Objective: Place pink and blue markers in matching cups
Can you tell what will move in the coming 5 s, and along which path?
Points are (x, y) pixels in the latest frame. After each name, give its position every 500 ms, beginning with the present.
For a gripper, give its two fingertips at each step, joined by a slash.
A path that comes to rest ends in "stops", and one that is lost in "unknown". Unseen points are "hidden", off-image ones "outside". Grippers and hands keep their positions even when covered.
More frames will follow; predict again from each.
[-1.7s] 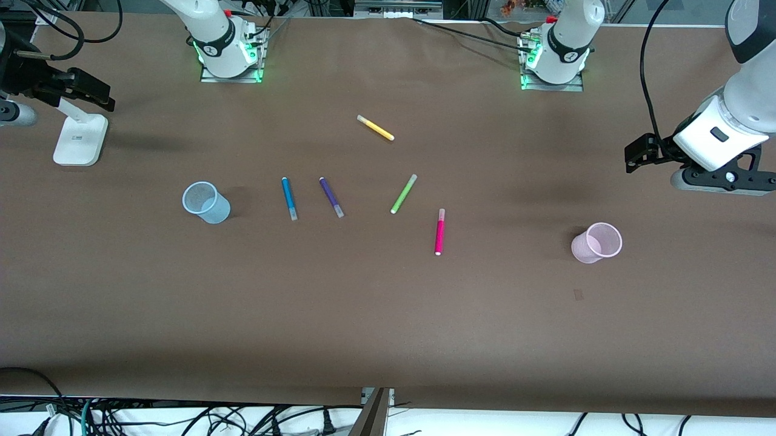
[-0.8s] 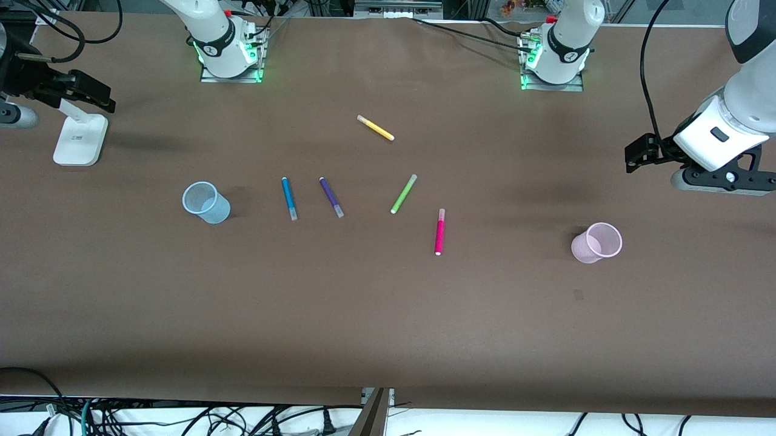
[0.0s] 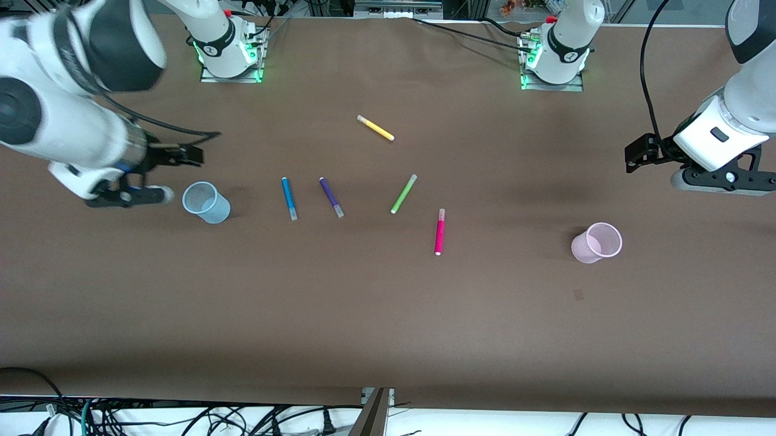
robot's right gripper: (150, 164)/(195, 162) (210, 199)/(249, 193) (248, 220)/(283, 213) (275, 221)/(307, 215) (276, 214)/(307, 208) (280, 214)/(303, 209) (288, 214)/(298, 212) (290, 214)/(296, 213) (285, 220)/(291, 219) (249, 212)/(255, 209) (222, 211)/(225, 205)

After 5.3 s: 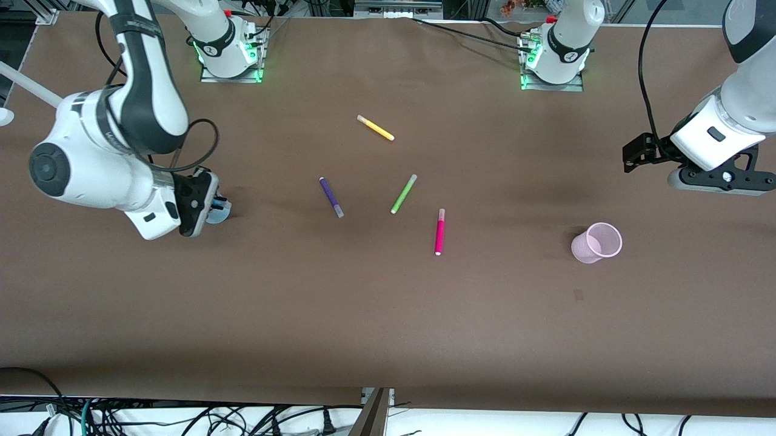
pink marker: (440, 231) (440, 231) (440, 231) (440, 231) (440, 231) (440, 231) (451, 229) (495, 226) hidden hidden hidden
robot's left gripper: (627, 169)/(677, 173) (569, 185)/(612, 194) (500, 211)/(537, 219) (441, 215)/(473, 223) (426, 212)/(456, 220) (436, 215)/(447, 218) (444, 215)/(449, 216) (487, 205)/(494, 207) (578, 197)/(584, 200) (636, 202)/(643, 206) (634, 205)/(640, 209)
robot's right gripper: (219, 207)/(221, 200) (216, 202)/(216, 196) (221, 195)/(220, 189) (218, 193)/(216, 187) (218, 187)/(216, 181) (213, 183)/(211, 177) (207, 194)/(203, 173) (193, 207)/(196, 170) (167, 206)/(189, 179) (172, 193)/(205, 187) (149, 169)/(189, 174)

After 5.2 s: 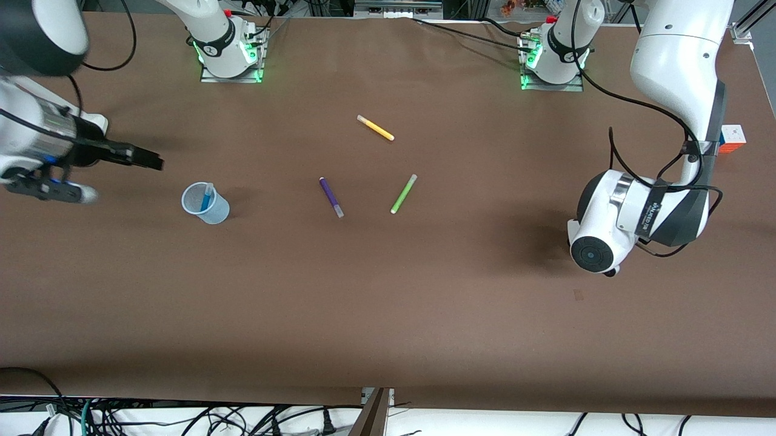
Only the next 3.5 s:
robot's left gripper: (630, 211)/(636, 215) (624, 212)/(634, 219) (611, 209)/(643, 230) (617, 217)/(662, 234) (653, 195)/(707, 206) (659, 178)/(709, 185) (647, 168)/(695, 175) (647, 168)/(695, 175)
robot's right gripper: (120, 158)/(160, 166) (64, 125)/(110, 136) (82, 125)/(129, 132) stops

